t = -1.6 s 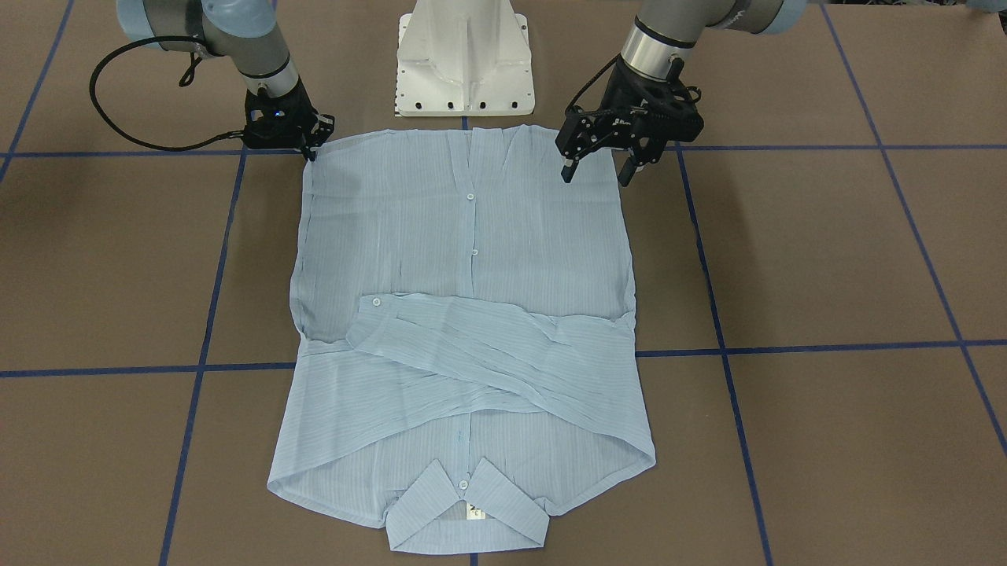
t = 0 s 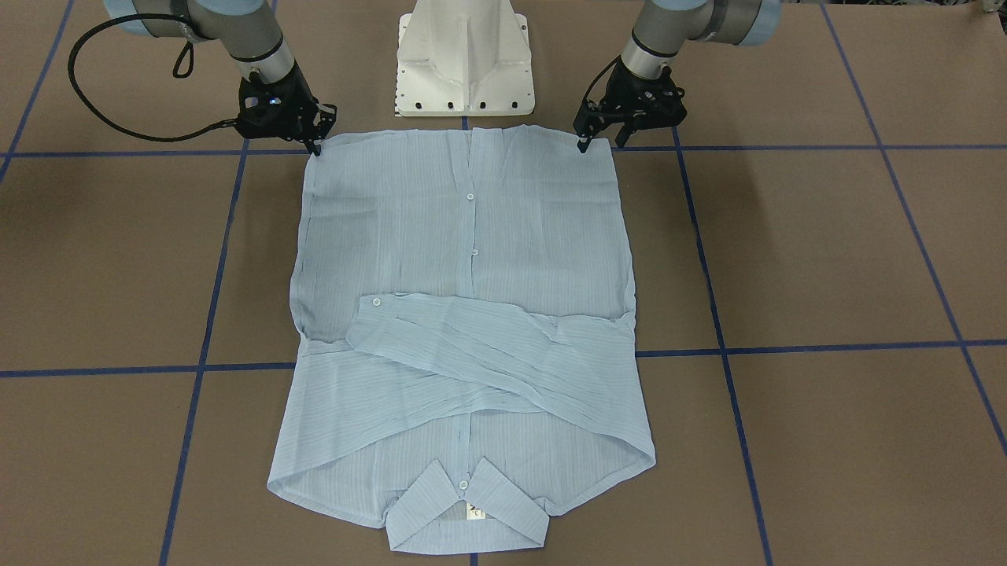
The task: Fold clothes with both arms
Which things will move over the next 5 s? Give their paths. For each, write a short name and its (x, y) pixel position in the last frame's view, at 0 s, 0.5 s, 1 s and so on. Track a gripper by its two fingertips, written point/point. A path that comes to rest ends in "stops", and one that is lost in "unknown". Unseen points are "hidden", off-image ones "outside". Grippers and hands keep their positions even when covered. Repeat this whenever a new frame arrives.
light blue shirt: (466, 335) (466, 335) (466, 335) (466, 335) (466, 335) (466, 336) (466, 338) (466, 343) (466, 350) (466, 357) (466, 366)
robot's left gripper: (616, 147)/(580, 151) (615, 152)/(584, 156) (612, 155)/(589, 158) (609, 154)/(591, 157) (598, 154)/(598, 154) (603, 159)/(603, 159) (610, 166)/(610, 166) (605, 162)/(605, 162) (613, 168)/(613, 168) (624, 177)/(624, 177) (632, 198)/(632, 198)
robot's right gripper: (317, 154)/(317, 154) (317, 154)/(317, 155) (316, 155)/(316, 155) (315, 155)/(315, 155) (313, 157)/(313, 157) (305, 162)/(305, 162) (298, 166)/(298, 166) (293, 170)/(293, 170) (283, 176)/(283, 176) (285, 186)/(284, 186) (283, 216)/(283, 216)

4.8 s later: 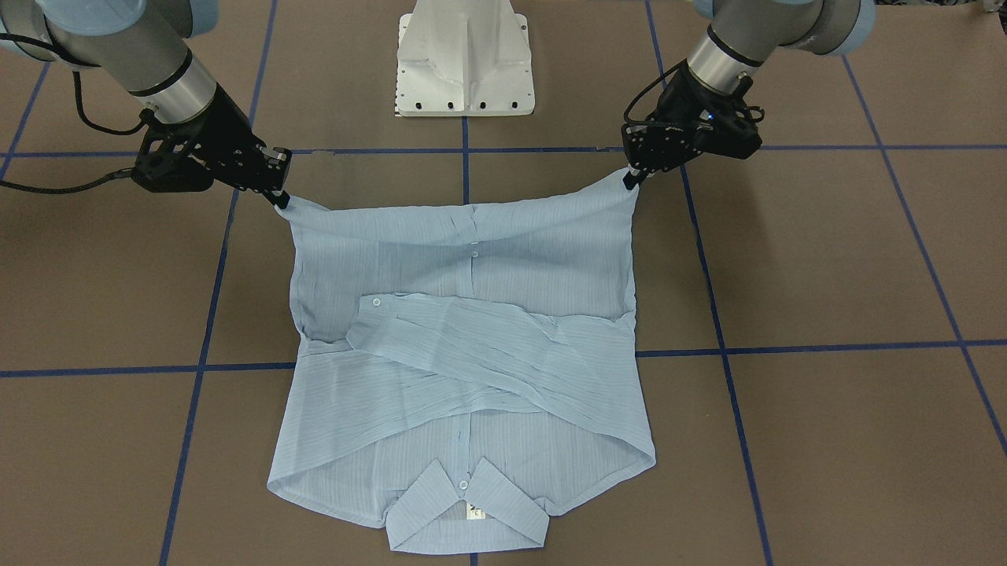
light blue shirt: (466, 362) (465, 375) (464, 389) (464, 398) (464, 405) stops
robot's left gripper: (628, 188)/(627, 188) (643, 223)/(643, 223) (648, 280)/(647, 280) (665, 359)/(665, 359) (668, 411)/(667, 411) (677, 428)/(676, 428) (673, 435)/(673, 435) (674, 436)/(674, 436) (695, 431)/(662, 436) (711, 420)/(661, 426) (713, 409)/(664, 413)
robot's right gripper: (285, 205)/(285, 205) (272, 243)/(272, 243) (252, 298)/(251, 298) (244, 360)/(243, 360) (243, 411)/(242, 411) (236, 445)/(235, 445) (249, 457)/(248, 457) (251, 460)/(250, 460) (277, 463)/(243, 455) (304, 420)/(246, 408) (302, 360)/(248, 352)

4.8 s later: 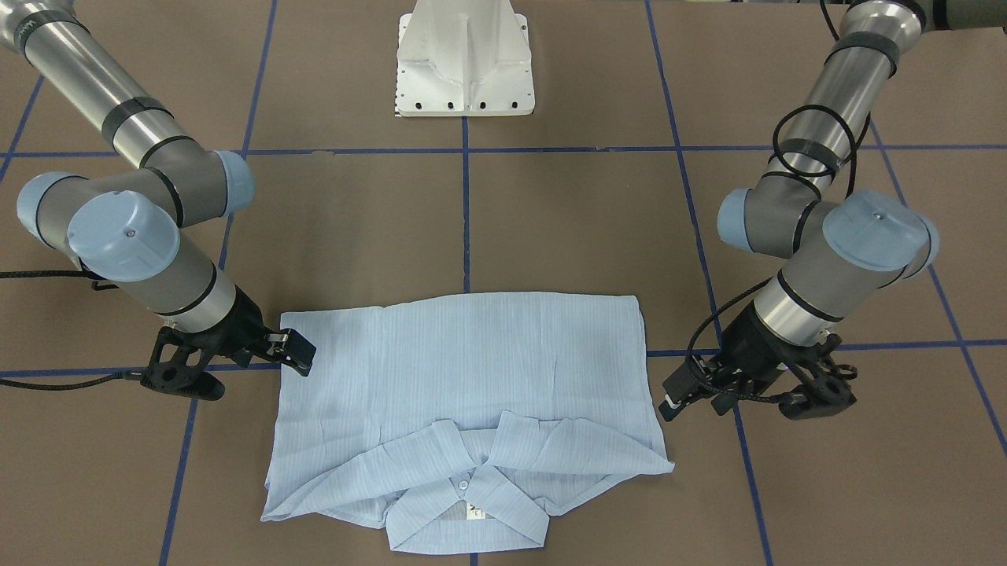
light blue shirt: (464, 410) (464, 410) (464, 410) (456, 398) (445, 382) (419, 343) (375, 276) (352, 234) (356, 224) (359, 214) (362, 208)
robot's left gripper: (713, 411)/(664, 415) (712, 407)/(664, 411) (712, 407)/(664, 411) (712, 407)/(664, 411) (714, 406)/(666, 410) (721, 398)/(674, 402) (725, 392)/(678, 395) (728, 383)/(682, 385) (713, 372)/(667, 372) (620, 290)/(578, 287) (537, 232)/(497, 235)
robot's right gripper: (306, 371)/(251, 363) (306, 342)/(253, 336) (312, 333)/(270, 329) (301, 327)/(295, 327) (292, 288)/(291, 288) (278, 210)/(277, 210) (276, 116)/(276, 116) (325, 41)/(324, 42) (353, 39)/(326, 49) (351, 81)/(304, 96) (338, 110)/(289, 125)

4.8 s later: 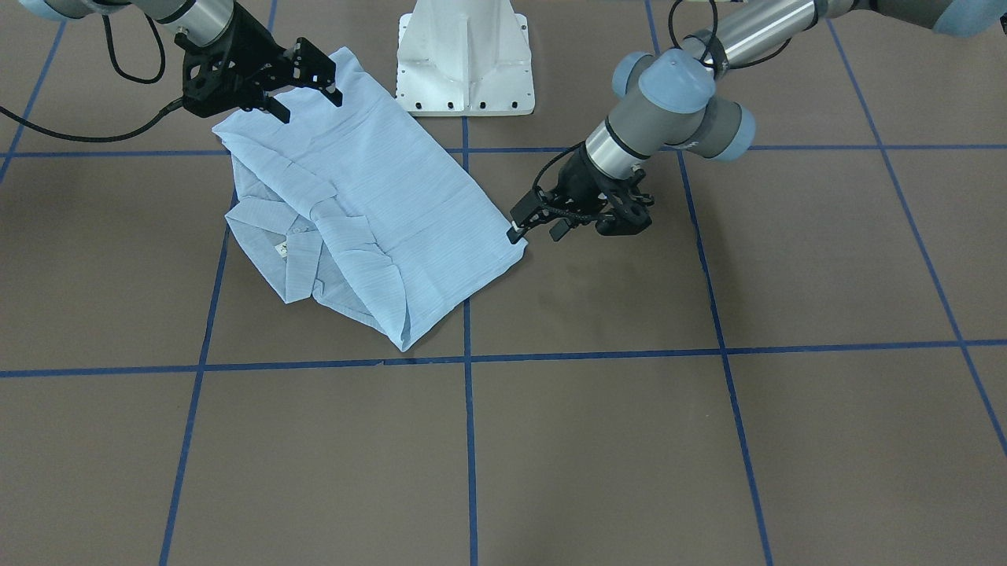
light blue shirt: (362, 208) (362, 208) (362, 208) (362, 208) (365, 210) (375, 216) (406, 253) (439, 294) (456, 315) (460, 321) (464, 327)
robot's left gripper: (553, 241)/(513, 242) (528, 231)/(491, 236) (527, 233)/(494, 239) (524, 237)/(495, 242) (511, 242)/(499, 244) (518, 257)/(517, 257) (557, 332)/(557, 332) (556, 413)/(556, 413) (557, 455)/(556, 455) (567, 461)/(557, 463) (613, 425)/(568, 430)
robot's right gripper: (341, 103)/(293, 119) (336, 116)/(288, 131) (335, 119)/(286, 134) (335, 123)/(286, 137) (333, 126)/(284, 140) (328, 130)/(279, 143) (320, 140)/(270, 152) (314, 155)/(264, 166) (310, 167)/(260, 176) (315, 173)/(264, 182) (353, 185)/(299, 193)

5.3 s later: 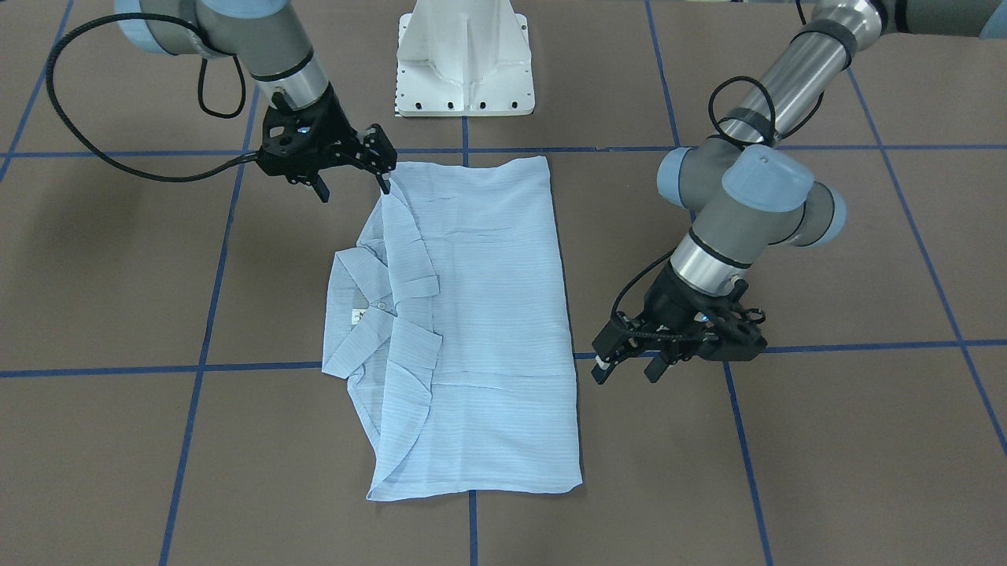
robot's left gripper: (643, 382)/(594, 383) (653, 323)/(602, 321) (651, 319)/(600, 316) (651, 320)/(600, 318) (647, 319)/(596, 316) stops
robot's right gripper: (385, 192)/(328, 200) (410, 206)/(358, 217) (415, 205)/(366, 217) (407, 208)/(358, 219) (381, 222)/(329, 231) (332, 230)/(277, 237) (343, 237)/(285, 246) (397, 259)/(341, 271) (404, 265)/(352, 278) stops

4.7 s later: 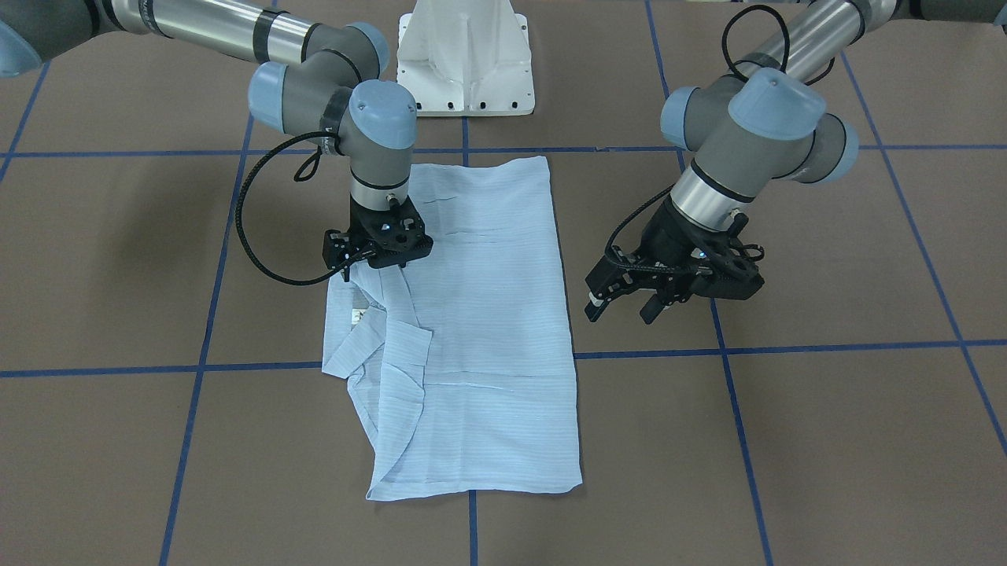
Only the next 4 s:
robot's right gripper: (399, 266)/(347, 279) (394, 268)/(343, 281) (352, 285)/(299, 299) (292, 302)/(233, 318) (333, 310)/(271, 331) (389, 338)/(331, 362) (404, 335)/(348, 359) (405, 336)/(351, 358) (388, 342)/(334, 363)

